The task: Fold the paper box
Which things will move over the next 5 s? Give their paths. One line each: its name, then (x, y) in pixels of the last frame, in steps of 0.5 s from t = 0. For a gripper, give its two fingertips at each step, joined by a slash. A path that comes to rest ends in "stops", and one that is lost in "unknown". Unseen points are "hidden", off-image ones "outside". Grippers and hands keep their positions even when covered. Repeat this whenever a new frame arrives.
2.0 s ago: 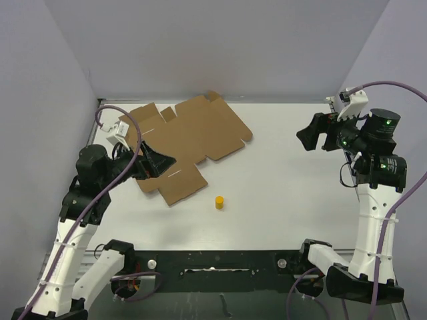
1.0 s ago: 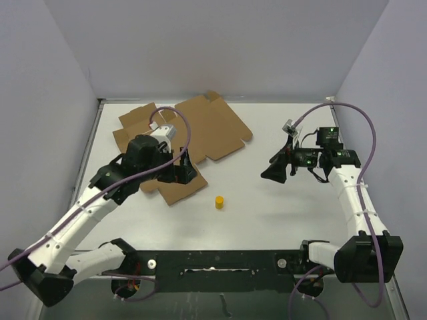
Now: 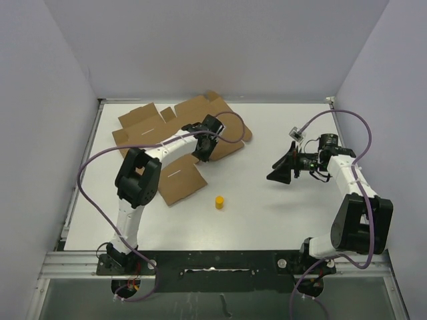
flat brown cardboard box: (181, 142) (217, 142) (235, 144) (240, 153) (237, 157) (237, 157) (242, 154) (248, 152) (251, 145) (251, 151) (250, 158)
robot's left gripper: (201, 159)/(203, 160) (234, 149)/(235, 150) (258, 149)/(259, 150) (260, 168)/(269, 172) (182, 175)/(199, 171) (178, 184)/(190, 174) (189, 172)/(194, 167) (199, 163)/(199, 162) (202, 149)/(203, 148) (202, 154)/(203, 154) (202, 161)/(203, 160)
robot's right gripper: (267, 177)/(272, 166) (275, 170)/(284, 161) (287, 162)/(300, 162) (290, 163)/(302, 159) (274, 172)/(283, 164) (274, 173)/(283, 165) (274, 173)/(283, 165) (274, 172)/(283, 166) (284, 165)/(294, 168) (290, 167)/(303, 178) (291, 166)/(296, 177)

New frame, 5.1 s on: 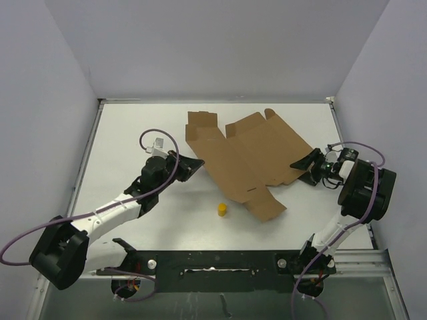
flat brown cardboard box: (250, 159) (247, 163) (264, 150) (267, 142) (268, 145) (265, 140) (260, 128) (255, 118) (253, 112) stops
robot's left gripper: (203, 162)/(203, 161) (201, 177)/(201, 176) (203, 184)/(206, 181) (188, 174)/(199, 171) (206, 195)/(224, 204) (190, 163)/(208, 164) (195, 104)/(208, 108) (212, 85)/(217, 88) (218, 82)/(218, 83) stops
robot's right gripper: (291, 166)/(296, 176) (294, 168)/(295, 169) (314, 143)/(315, 144) (314, 134)/(315, 134) (313, 136)/(315, 135) (310, 135)/(311, 135) (306, 115)/(308, 114) (302, 107)/(303, 106) (304, 103)/(307, 99) (299, 95)/(314, 78) (302, 76)/(318, 57)

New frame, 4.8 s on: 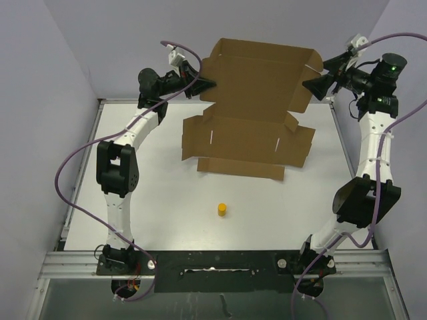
flat brown cardboard box: (253, 109) (253, 109) (257, 103) (258, 99) (255, 99) (251, 100) (250, 95) (251, 90) (254, 85) (254, 94) (251, 101)
robot's left gripper: (215, 82)/(216, 83) (215, 83)/(216, 84) (213, 83)/(213, 86) (166, 102)/(174, 106) (176, 102)/(179, 104) (195, 101)/(197, 105) (204, 104)/(206, 112) (207, 98)/(208, 104) (208, 97)/(208, 101) (207, 103)/(207, 110) (193, 94)/(196, 106)
robot's right gripper: (302, 82)/(319, 64) (298, 73)/(306, 63) (298, 72)/(299, 71) (309, 70)/(310, 68) (305, 73)/(306, 71) stops

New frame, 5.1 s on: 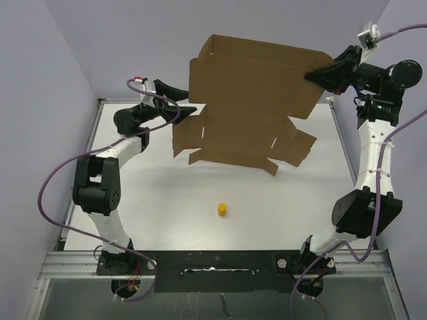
flat brown cardboard box: (251, 102) (250, 100) (249, 101) (249, 103) (247, 103) (246, 103) (248, 103) (252, 100) (265, 85) (265, 72) (266, 71)
robot's left gripper: (193, 94)/(196, 107) (203, 96)/(205, 110) (196, 94)/(200, 112) (177, 94)/(181, 107) (200, 102)/(201, 116) (208, 105)/(208, 114) (204, 102)/(204, 112) (148, 123)/(153, 127) (158, 141)/(162, 144) (174, 142)/(177, 142) (183, 134)/(184, 132)
robot's right gripper: (305, 75)/(306, 73) (304, 74)/(305, 73) (303, 76)/(303, 74) (303, 76)/(303, 74) (302, 76)/(302, 74) (299, 77)/(300, 75) (301, 76)/(301, 75) (305, 75)/(305, 74) (329, 56)/(330, 54) (332, 50)/(333, 49) (335, 50)/(336, 48)

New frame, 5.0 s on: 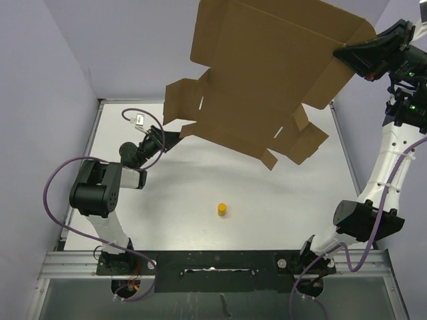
flat brown cardboard box: (266, 71) (268, 69) (269, 68) (269, 67) (271, 65) (272, 64) (272, 63) (273, 62) (274, 60) (275, 64) (272, 79)
robot's left gripper: (183, 135)/(185, 133) (195, 136)/(196, 135) (198, 125)/(200, 126) (188, 137)/(191, 136) (169, 134)/(170, 130) (173, 114)/(173, 112) (181, 115)/(181, 113) (191, 113)/(191, 112) (197, 107)/(197, 107) (196, 108)/(196, 108) (171, 148)/(175, 145)
robot's right gripper: (335, 49)/(336, 48) (336, 50)/(337, 48) (337, 50)/(338, 48) (341, 49)/(342, 47) (346, 44)/(347, 43) (348, 43)/(349, 42) (348, 43)/(349, 41) (348, 43)/(349, 42) (349, 43)/(349, 41) (350, 44)/(351, 42) (343, 53)/(344, 52)

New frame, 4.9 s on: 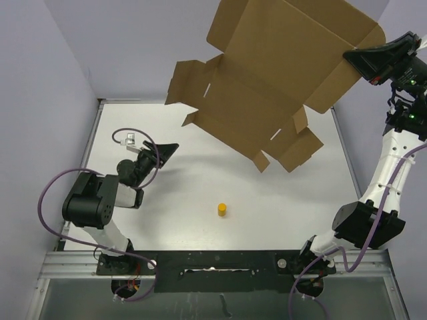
flat brown cardboard box: (274, 78) (265, 86) (262, 100) (263, 99) (263, 94) (271, 90) (271, 87) (276, 97) stops
robot's left gripper: (174, 148)/(177, 144) (188, 133)/(199, 138) (272, 147)/(285, 156) (288, 145)/(303, 153) (275, 138)/(280, 141) (268, 129)/(272, 131) (276, 119)/(280, 121) (259, 143)/(275, 153) (255, 165)/(270, 178) (261, 181)/(279, 191) (263, 180)/(279, 186)
robot's right gripper: (345, 51)/(346, 50) (320, 66)/(321, 65) (310, 77)/(311, 77) (308, 78)/(310, 77) (308, 77)/(310, 76) (306, 77)/(308, 76) (303, 79)/(304, 78) (312, 81)/(313, 81) (323, 77)/(324, 77) stops

